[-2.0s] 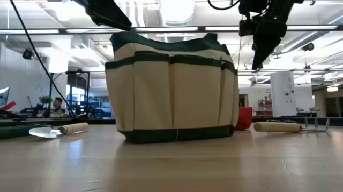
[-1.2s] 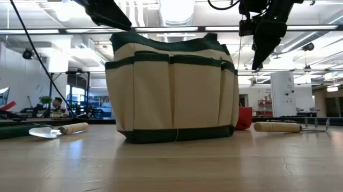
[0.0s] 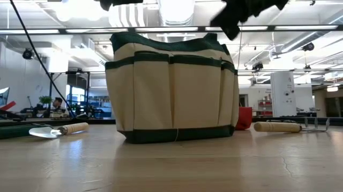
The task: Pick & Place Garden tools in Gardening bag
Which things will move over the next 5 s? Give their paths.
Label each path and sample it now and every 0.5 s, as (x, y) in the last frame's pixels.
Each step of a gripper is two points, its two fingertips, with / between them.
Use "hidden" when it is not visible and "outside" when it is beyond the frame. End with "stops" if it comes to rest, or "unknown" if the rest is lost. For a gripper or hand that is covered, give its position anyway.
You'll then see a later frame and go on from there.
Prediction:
robot's left gripper: (139, 3)/outside (133, 29)/(138, 25) (127, 25)/(127, 20) (119, 24)/(118, 19) stops
robot's right gripper: (204, 16)/(203, 19) (205, 0)/(203, 4) (188, 22)/(186, 25) (185, 37)/(183, 42) (182, 49)/(179, 55) (176, 57)/(174, 62) (179, 67)/(177, 71) (176, 55)/(176, 57) (198, 60)/(197, 60) (191, 58)/(191, 58) (195, 85)/(195, 85)

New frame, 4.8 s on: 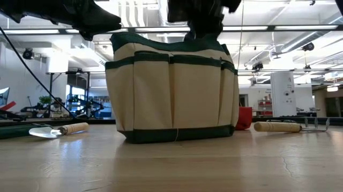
robot's right gripper: (191, 71)/(191, 72) (197, 78)/(197, 78) (194, 55)/(194, 55) (200, 38)/(200, 38) (207, 23)/(207, 23) outside (235, 30)/(235, 30) (235, 66)/(235, 66) (238, 82)/(238, 83) (222, 84)/(227, 86) (218, 101)/(226, 103)

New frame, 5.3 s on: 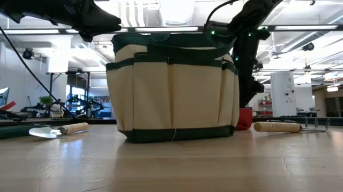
beige and green gardening bag: (173, 87) (173, 87) (173, 87) (173, 87) (173, 87) (173, 87) (173, 87) (173, 87) (173, 87) (178, 88) (183, 87)
red and black gardening glove: (226, 118) (227, 117) (217, 84) (208, 52) (198, 19) (186, 7) (178, 13) (169, 22) (170, 36) hidden hidden
robot's right gripper: (218, 114)/(226, 114) (222, 108)/(223, 109) (225, 87)/(225, 87) (216, 55)/(216, 55) (198, 16)/(198, 16) (192, 8)/(192, 8) (185, 14)/(185, 14) (180, 33)/(180, 33) (186, 45)/(186, 45) (196, 56)/(196, 56) (200, 55)/(200, 55)

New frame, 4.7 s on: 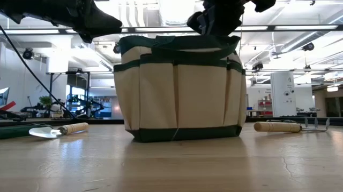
beige and green gardening bag: (181, 89) (184, 86) (192, 86) (195, 87) (198, 87) stops
robot's left gripper: (119, 29)/(120, 24) (119, 29)/(120, 24) (119, 29)/(120, 24) (119, 29)/(120, 24) (119, 29)/(120, 24) (119, 29)/(120, 24) (119, 29)/(119, 25) (119, 29)/(119, 25) (119, 26)/(120, 23) (120, 18)/(121, 15) (120, 17)/(122, 15)
robot's right gripper: (199, 55)/(199, 55) (203, 56)/(203, 56) (208, 62)/(208, 62) (213, 69)/(213, 69) (213, 70)/(209, 71) (218, 60)/(210, 63) (249, 35)/(242, 41) outside outside outside outside

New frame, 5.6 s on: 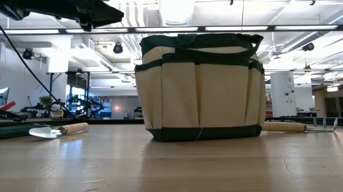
beige and green gardening bag: (200, 87) (200, 87) (200, 87) (200, 87) (200, 87) (201, 87) (202, 87) (209, 86) (233, 84) (248, 80) (242, 80)
green spray bottle: hidden hidden hidden hidden (207, 12) (194, 33) (188, 50) (192, 60) (206, 59) (212, 57) (205, 57)
hand rake with wooden handle: (297, 126) (297, 126) (297, 126) (297, 126) (297, 126) (297, 126) (298, 126) (300, 126) (305, 126) hidden hidden
robot's left gripper: (120, 18)/(122, 15) (120, 20)/(121, 16) (119, 25)/(121, 20) (119, 27)/(121, 23) (120, 30)/(122, 26) (120, 30)/(122, 26) (120, 31)/(122, 27) (120, 32)/(122, 28) stops
robot's right gripper: outside outside outside outside outside outside (186, 7)/(184, 8) (184, 19)/(183, 20) (195, 20)/(195, 22) (192, 15)/(192, 17) (189, 17)/(188, 24)

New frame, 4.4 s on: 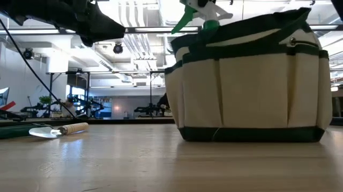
beige and green gardening bag: (249, 81) (243, 80) (238, 80) stops
green spray bottle: (213, 57) (206, 57) (201, 58) (203, 57) stops
robot's left gripper: (122, 34)/(123, 30) (122, 34)/(123, 30) (122, 34)/(123, 30) (122, 34)/(123, 30) (122, 35)/(123, 31) (121, 36)/(122, 32) (113, 40)/(114, 36) (74, 65)/(77, 62) (58, 77)/(62, 75) (49, 80)/(52, 78) (40, 89)/(42, 88)
robot's right gripper: (195, 15)/(194, 17) (190, 18)/(188, 23) (191, 13)/(188, 25) (199, 4)/(196, 15) outside (235, 9)/(235, 9) (259, 37)/(259, 37) (260, 48)/(260, 48) (260, 51)/(260, 51) (260, 51)/(260, 51) (283, 77)/(283, 77)

